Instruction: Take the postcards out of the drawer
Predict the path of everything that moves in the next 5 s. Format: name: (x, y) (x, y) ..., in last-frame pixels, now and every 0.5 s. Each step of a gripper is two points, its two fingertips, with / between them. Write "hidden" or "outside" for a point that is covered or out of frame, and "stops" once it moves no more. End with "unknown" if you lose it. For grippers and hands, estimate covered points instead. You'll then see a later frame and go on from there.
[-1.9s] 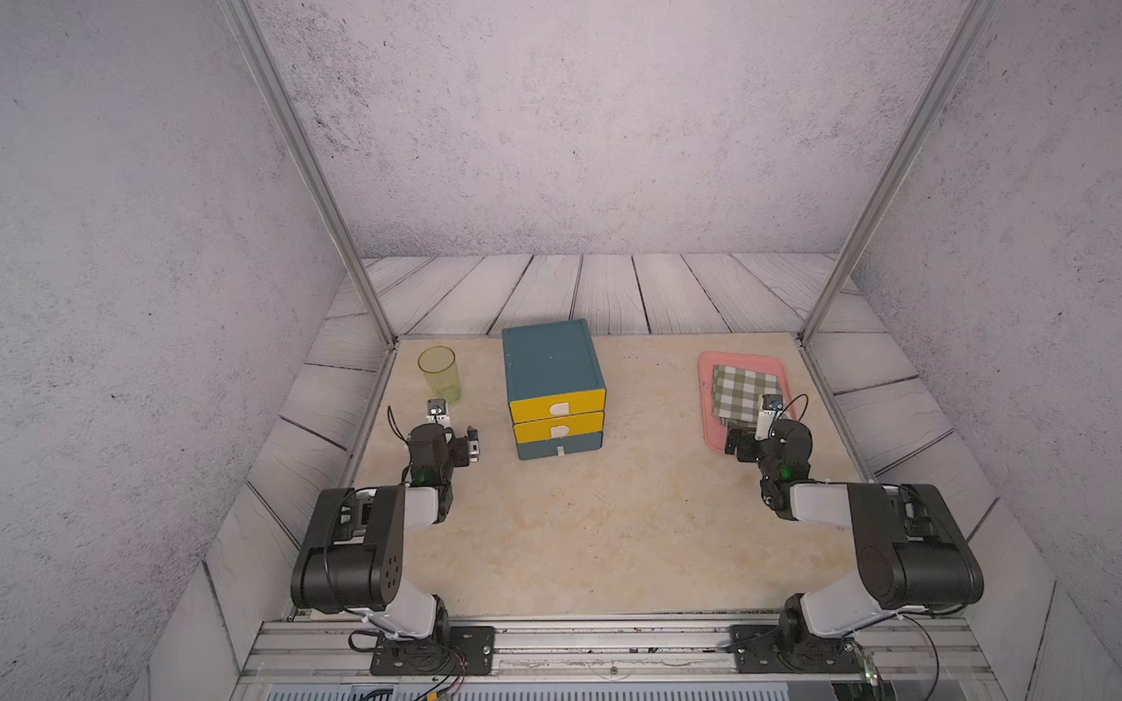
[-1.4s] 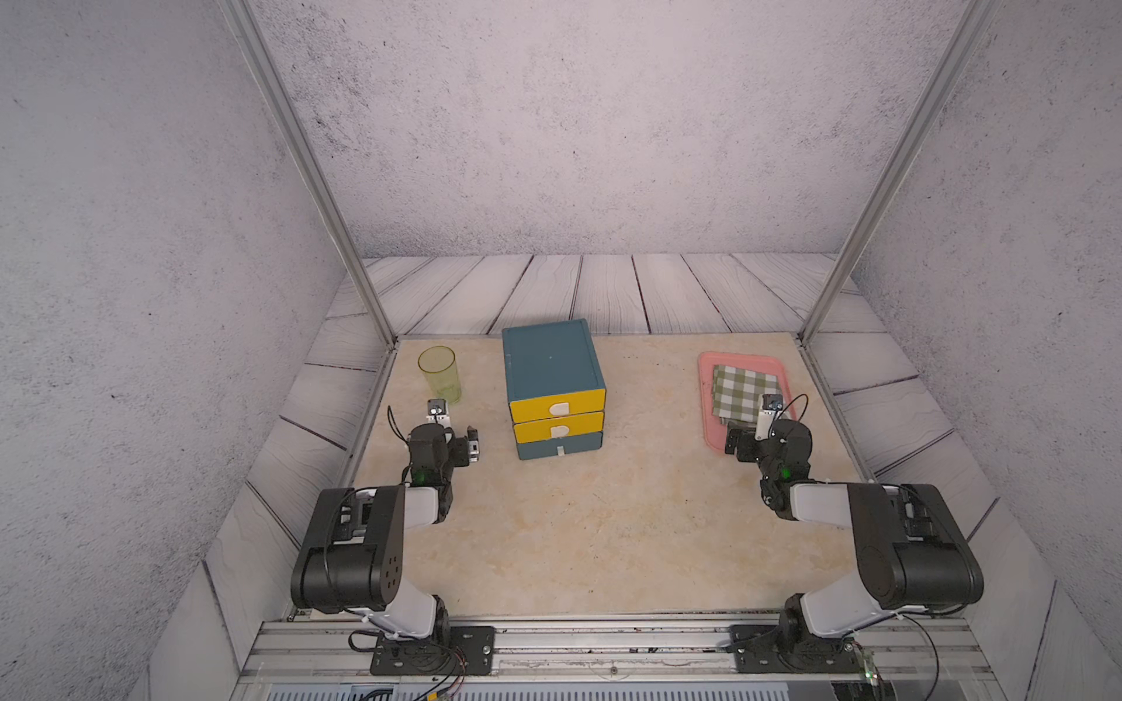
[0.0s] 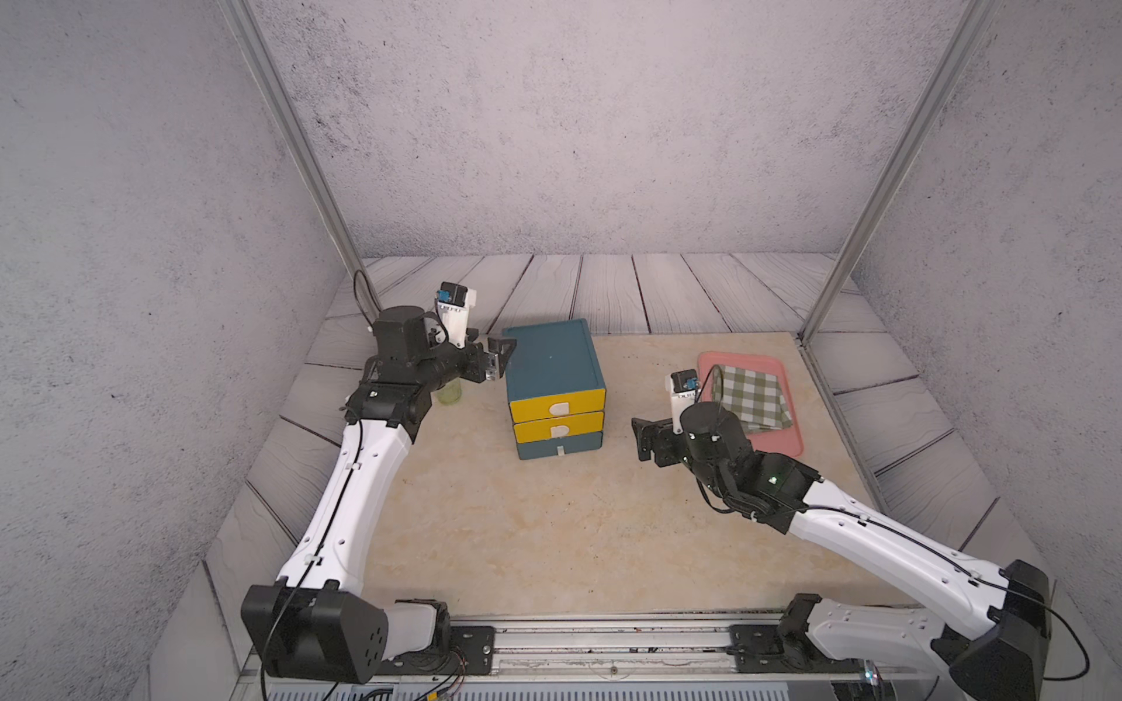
robot's left gripper: (478, 333)/(515, 342) (520, 333)/(548, 340) (537, 345)/(560, 350) (537, 358)/(560, 362) stops
robot's right gripper: (634, 421)/(680, 412) (569, 435)/(616, 420) (544, 421)/(588, 409) (549, 416)/(586, 406) (542, 409)/(577, 402) (541, 412)/(571, 406) (547, 411)/(571, 407) (547, 410)/(567, 407) (547, 412)/(565, 408) (549, 419)/(567, 416) (551, 430)/(569, 426)

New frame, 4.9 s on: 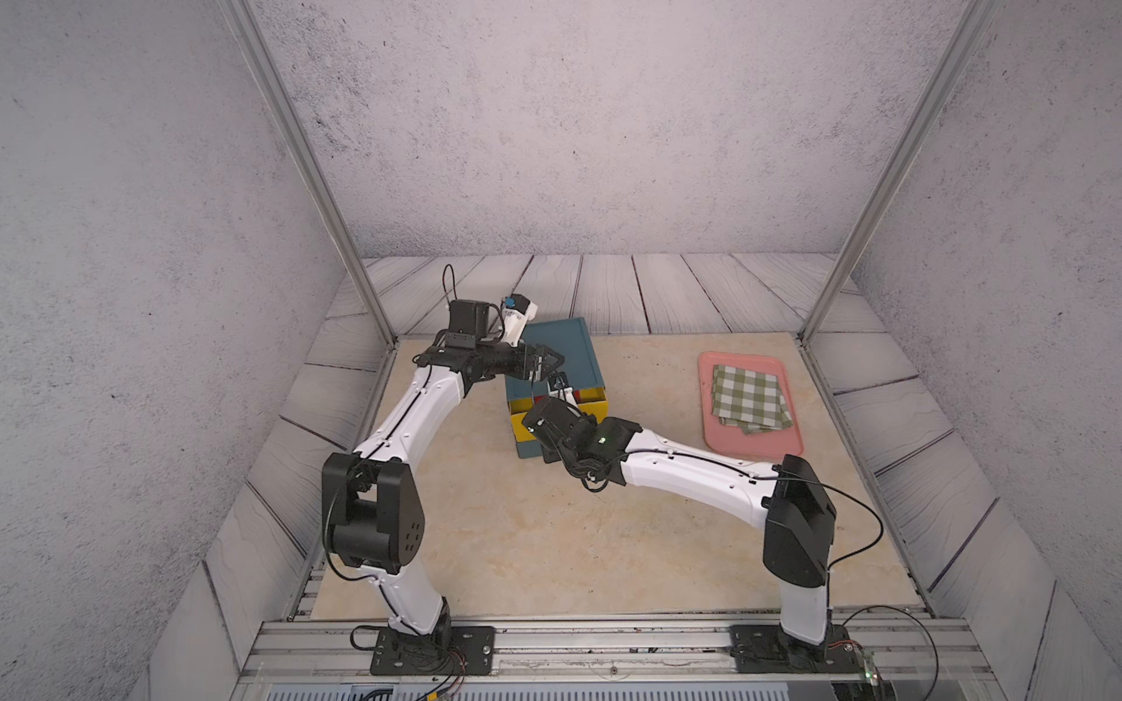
robot's right gripper: (551, 428)/(569, 423) (560, 448)/(576, 443) (559, 453)/(581, 447) (548, 436)/(575, 429) (544, 438)/(572, 430) (546, 439)/(574, 431) (546, 435)/(574, 428) (545, 431)/(571, 426) (551, 430)/(570, 427) (552, 433)/(571, 430) (556, 448)/(575, 443)

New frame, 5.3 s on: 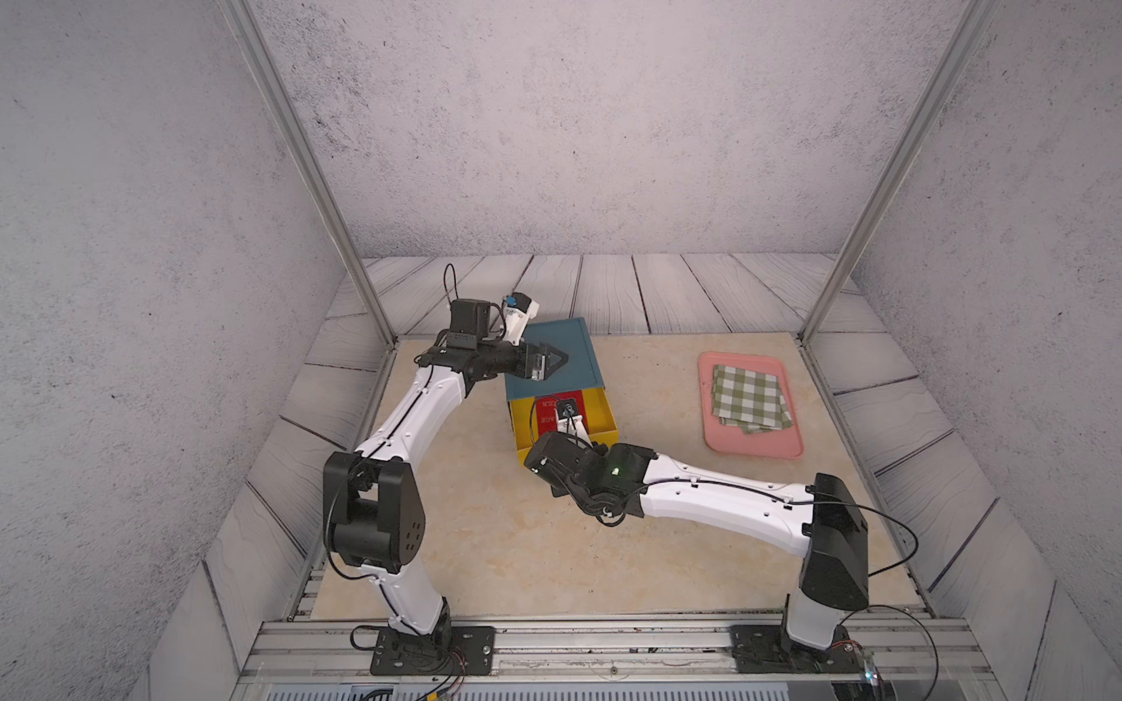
yellow drawer: (561, 415) (565, 425) (567, 431) stops
robot's left gripper: (540, 351)/(567, 358) (540, 351)/(567, 358) (540, 351)/(567, 358) (540, 351)/(567, 358) (540, 351)/(567, 358) (540, 351)/(567, 358) (535, 354)/(564, 359) (520, 363)/(556, 369) (538, 414)/(576, 418) (532, 428)/(572, 428) (534, 438)/(575, 437)
robot's right gripper: (560, 458)/(578, 453) (562, 470)/(581, 465) (568, 473)/(587, 468) (569, 478)/(588, 472) (567, 480)/(585, 475) (562, 482)/(588, 474) (563, 485)/(598, 474) (629, 434)/(661, 429) (617, 430)/(640, 425) (601, 421)/(619, 417) (603, 424)/(617, 420)

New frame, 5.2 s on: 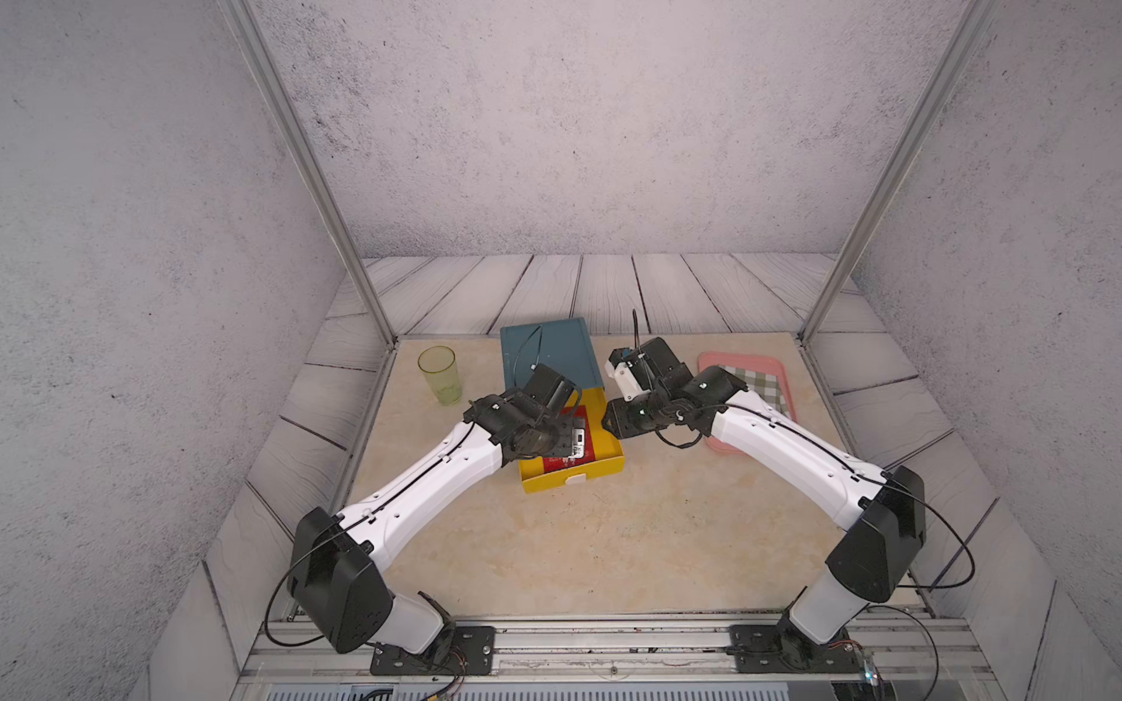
red postcard: (566, 436) (565, 438) (564, 438) (566, 438) (567, 439) (570, 439) (578, 436) (584, 434) stops
robot's left gripper: (535, 439)/(578, 440) (532, 441)/(578, 441) (534, 443)/(581, 441) (537, 450)/(583, 446) (541, 449)/(586, 443) (544, 448)/(588, 439) (556, 444)/(599, 434) (560, 445)/(603, 433) (561, 443)/(602, 429) stops

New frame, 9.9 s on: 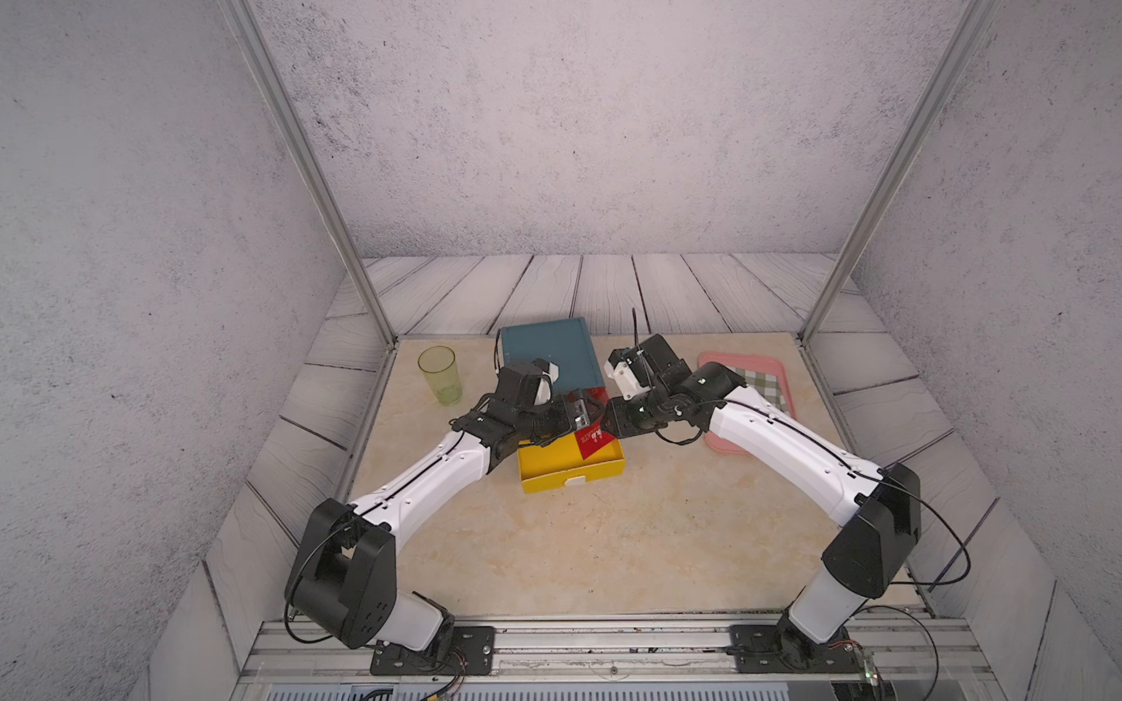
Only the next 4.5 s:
red postcard: (593, 422) (593, 422) (593, 422) (593, 422) (591, 422) (590, 420) (594, 419) (602, 419) (625, 445) (673, 511)
robot's left gripper: (571, 423)/(602, 408) (571, 423)/(602, 408) (571, 423)/(602, 408) (571, 423)/(602, 408) (570, 424)/(601, 408) (563, 422)/(595, 406) (548, 416)/(583, 402) (539, 415)/(576, 402) (530, 411)/(568, 400) (517, 419)/(556, 410)
robot's right gripper: (601, 427)/(613, 424) (602, 426)/(612, 424) (602, 422)/(611, 420) (600, 423)/(608, 421) (604, 428)/(607, 428) (604, 424)/(604, 424) (597, 421)/(598, 422) (603, 421)/(604, 421) (658, 455)/(658, 455) (696, 527)/(696, 527)

